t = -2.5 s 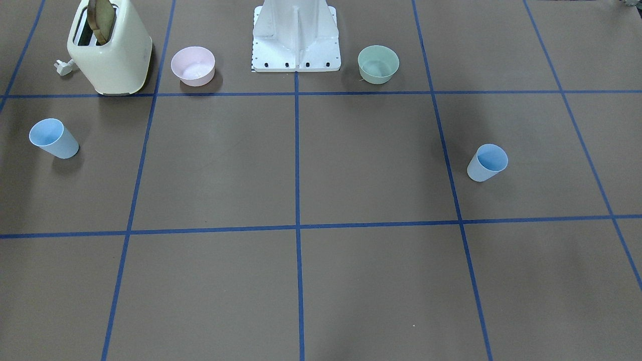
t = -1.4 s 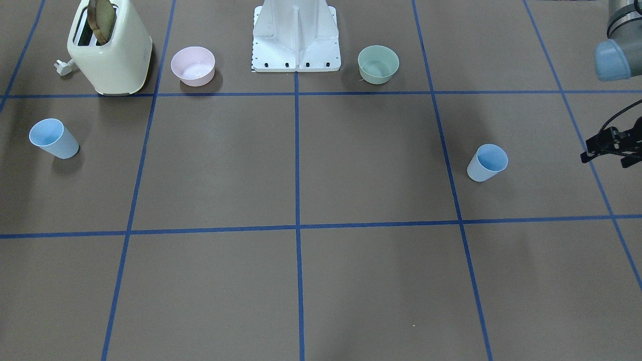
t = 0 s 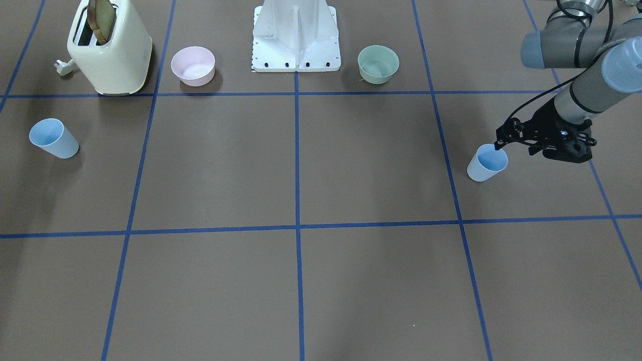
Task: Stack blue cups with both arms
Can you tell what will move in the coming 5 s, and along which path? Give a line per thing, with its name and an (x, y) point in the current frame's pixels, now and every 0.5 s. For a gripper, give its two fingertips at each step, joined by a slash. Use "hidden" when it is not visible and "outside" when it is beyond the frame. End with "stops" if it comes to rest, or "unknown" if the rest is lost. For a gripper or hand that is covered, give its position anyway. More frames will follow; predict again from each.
light blue cup: (488, 162) (485, 161) (482, 160) (479, 160) (457, 165) (413, 165) (366, 163) (340, 163) (329, 164) (319, 164) (314, 164)
robot's left gripper: (528, 153)/(496, 148) (519, 157)/(494, 153) (511, 157)/(490, 154) (494, 158)/(493, 157) (473, 161)/(472, 161) (429, 161)/(429, 161) (376, 157)/(375, 157) (345, 157)/(345, 157) (336, 158)/(335, 158) stops
robot's right gripper: outside outside outside (1, 131)/outside (5, 131)/outside (13, 132)/outside (32, 135)/outside (40, 135)/(4, 141) (44, 134)/(11, 140) (47, 135)/(18, 141) (41, 140)/(30, 142)

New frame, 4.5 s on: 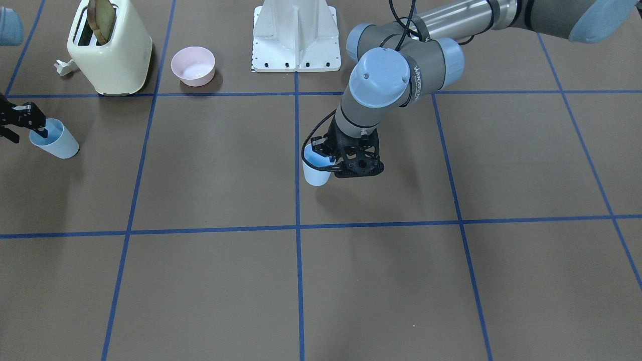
light blue cup: (319, 164) (315, 164) (309, 163) (305, 164) (303, 166) (302, 169) stops
light blue cup: (54, 138) (54, 138) (54, 139) (57, 140) (62, 142) (71, 142) (84, 140) (107, 140) (138, 140) (189, 145) (242, 150)
robot's left gripper: (333, 158)/(332, 158) (331, 158)/(331, 158) (323, 156)/(323, 156) (319, 157)/(318, 157) (317, 159)/(317, 159) (317, 162)/(314, 162) (319, 162)/(311, 162) (321, 161)/(311, 161) (340, 162)/(327, 162) (379, 166)/(363, 165) (429, 177)/(407, 173)
robot's right gripper: (47, 135)/(17, 141) (42, 139)/(29, 142) (38, 142)/(34, 142) (39, 143)/(37, 143) (44, 144)/(43, 144) (51, 148)/(49, 148) (65, 145)/(63, 146) (84, 145)/(82, 145) (120, 144)/(118, 145) (180, 146)/(178, 146) (231, 148)/(229, 148)

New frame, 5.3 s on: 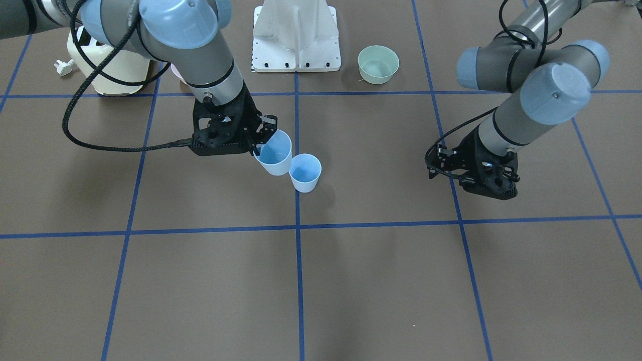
light blue cup: (274, 152) (290, 157) (306, 161) (307, 163) (307, 166) stops
robot's left gripper: (458, 182)/(431, 175) (477, 184)/(449, 176) (479, 184)/(450, 176) (479, 184)/(450, 176) (479, 184)/(450, 176) (480, 183)/(450, 176) (482, 184)/(453, 177) (504, 186)/(469, 178) (555, 188)/(513, 179) (622, 183)/(578, 173) outside/(632, 170)
robot's right gripper: (257, 154)/(256, 154) (281, 160)/(280, 160) (289, 161)/(288, 161) (289, 160)/(287, 160) (290, 159)/(288, 159) (294, 159)/(281, 160) (302, 160)/(264, 165) (244, 196)/(204, 200) (140, 221)/(93, 222) (32, 207)/outside outside

